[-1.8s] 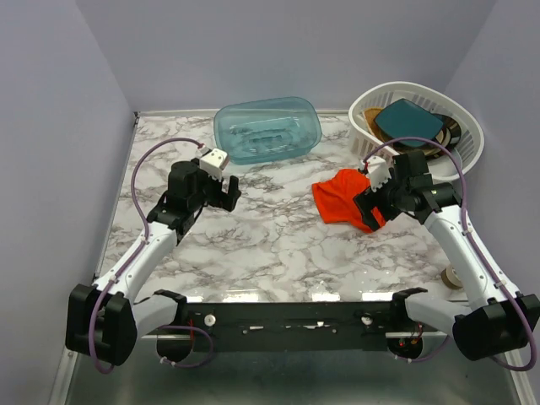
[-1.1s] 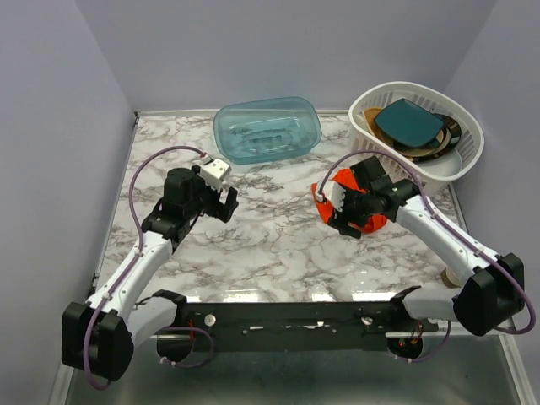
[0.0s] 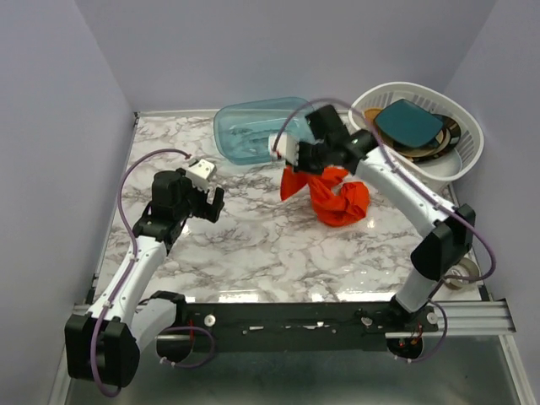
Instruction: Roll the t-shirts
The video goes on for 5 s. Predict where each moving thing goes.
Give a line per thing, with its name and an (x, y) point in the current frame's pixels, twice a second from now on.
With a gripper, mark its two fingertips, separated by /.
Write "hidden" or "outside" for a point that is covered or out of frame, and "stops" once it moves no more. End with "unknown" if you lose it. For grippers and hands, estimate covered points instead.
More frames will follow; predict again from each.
orange t-shirt: (331, 196) (278, 194) (284, 225) (291, 236) stops
robot's left gripper: (198, 189)/(223, 201) (193, 177)/(219, 187) (197, 186)/(222, 197) (198, 201)/(222, 214) (181, 195)/(208, 204) (177, 199)/(204, 205) (185, 198)/(211, 203) (193, 199)/(216, 205) (191, 195)/(214, 203) (186, 194)/(211, 203) (183, 198)/(207, 206)
robot's right gripper: (296, 166)/(296, 166) (355, 119)/(355, 119) (351, 227)/(363, 208) (296, 227)/(295, 210) (279, 254)/(265, 237) (267, 247)/(264, 243) (268, 200)/(268, 200) (322, 203)/(327, 189) (316, 267)/(309, 254) (300, 267)/(291, 260) (299, 263)/(291, 258)

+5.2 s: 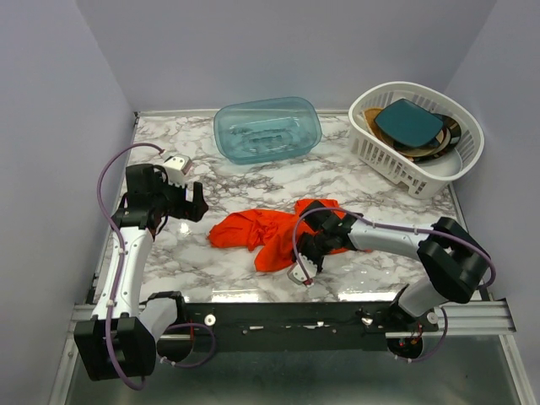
orange t-shirt: (293, 233) (293, 233) (293, 233) (293, 232) (297, 229) (321, 201) stops
robot's left gripper: (183, 198)/(207, 206) (182, 197)/(207, 204) (182, 197)/(207, 204) (184, 199)/(208, 206) (210, 211)/(228, 222) (218, 208)/(233, 224) (224, 210)/(232, 227) (234, 230)/(235, 240) (240, 230)/(242, 240) (238, 230)/(238, 230) (228, 204)/(228, 204)
robot's right gripper: (299, 258)/(292, 253) (299, 256)/(293, 252) (299, 257)/(294, 254) (299, 251)/(299, 251) (320, 190)/(320, 190) (375, 120)/(375, 120) (368, 125)/(368, 125) (366, 126)/(366, 126) (365, 127)/(365, 127) (362, 131)/(362, 131) (374, 125)/(374, 125)

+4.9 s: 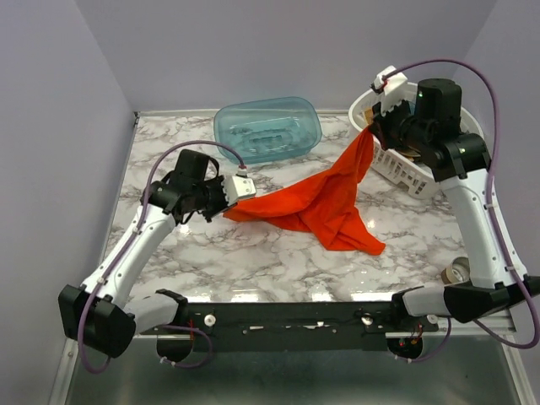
orange t-shirt: (320, 202) (315, 206) (335, 187) (427, 200) (427, 215) (341, 208) (273, 242) (257, 265) (260, 262) (264, 259) (266, 256)
robot's left gripper: (230, 208)/(230, 208) (204, 199)/(204, 199) (152, 129)/(152, 129) (115, 133)/(115, 133) (171, 177)/(195, 194) (144, 183)/(177, 193) (155, 185)/(185, 197) (187, 216)/(202, 239) (195, 234)/(202, 259) (207, 221)/(212, 241) (219, 251)/(218, 267)
robot's right gripper: (371, 127)/(371, 127) (409, 132)/(409, 132) (485, 79)/(485, 79) (525, 97)/(525, 97) (422, 141)/(422, 141) (321, 115)/(321, 115) (351, 115)/(351, 115) (358, 182)/(358, 182) (371, 176)/(371, 176) (374, 189)/(374, 189) (373, 187)/(373, 187)

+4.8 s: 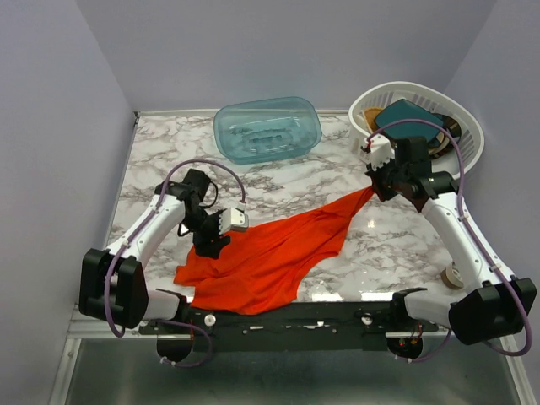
orange t-shirt: (266, 256) (266, 256) (266, 256) (266, 256) (277, 214) (281, 165) (305, 203) (311, 270) (297, 290) (290, 267) (288, 250)
robot's left gripper: (218, 242)/(218, 258) (222, 259)/(222, 274) (222, 260)/(223, 271) (220, 253)/(220, 253) (186, 160)/(186, 160) (133, 121)/(133, 121) (94, 156)/(94, 156) (79, 187)/(79, 187) (198, 222)/(198, 222) (198, 196)/(198, 196) (196, 176)/(196, 176)
robot's right gripper: (374, 188)/(374, 188) (373, 188)/(373, 188) (374, 190)/(374, 190) (375, 188)/(375, 188) (399, 118)/(399, 118) (459, 71)/(459, 71) outside outside (381, 180)/(381, 180) (350, 159)/(350, 159) (349, 144)/(349, 144)

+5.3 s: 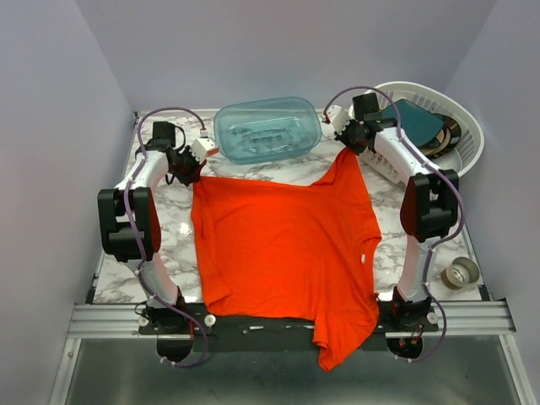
orange t-shirt: (288, 248) (286, 239) (309, 237) (347, 242) (350, 247) (346, 246) (338, 243) (311, 245) stops
robot's left gripper: (199, 179)/(199, 179) (196, 163)/(196, 163) (179, 145)/(179, 145) (186, 160)/(203, 176) (291, 210)/(291, 210) (321, 213)/(321, 213) (299, 211)/(299, 211) (252, 245)/(252, 245) (235, 179)/(247, 181) (250, 190)/(260, 193) (251, 187)/(261, 189)
robot's right gripper: (350, 148)/(350, 148) (347, 121)/(347, 121) (404, 99)/(404, 99) (421, 131)/(421, 131) (394, 151)/(394, 151) (396, 159)/(396, 159) (392, 157)/(392, 157) (367, 159)/(367, 159) (367, 166)/(367, 166) (375, 173)/(375, 173) (376, 173)/(376, 173)

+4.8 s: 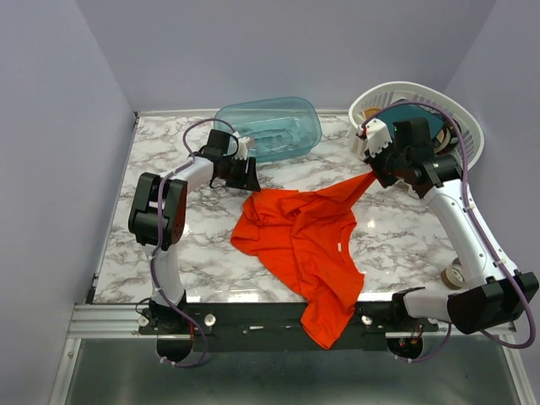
orange t-shirt: (310, 246) (310, 246) (303, 224) (302, 197) (301, 174) (303, 185) (309, 245) (313, 284) (291, 297) (289, 267) (284, 249)
robot's left gripper: (250, 188)/(260, 190) (256, 188)/(260, 189) (241, 155)/(241, 155) (208, 132)/(208, 132) (161, 108)/(161, 108) (123, 114)/(123, 114) (89, 189)/(89, 189) (141, 158)/(141, 158) (210, 210)/(210, 210) (208, 187)/(208, 187) (196, 170)/(196, 170)
robot's right gripper: (376, 173)/(376, 173) (376, 173)/(376, 173) (391, 156)/(391, 156) (413, 107)/(413, 107) (459, 85)/(459, 85) (508, 89)/(508, 89) outside (525, 136)/(525, 136) (356, 194)/(356, 194) (352, 154)/(352, 154) (355, 147)/(355, 147)

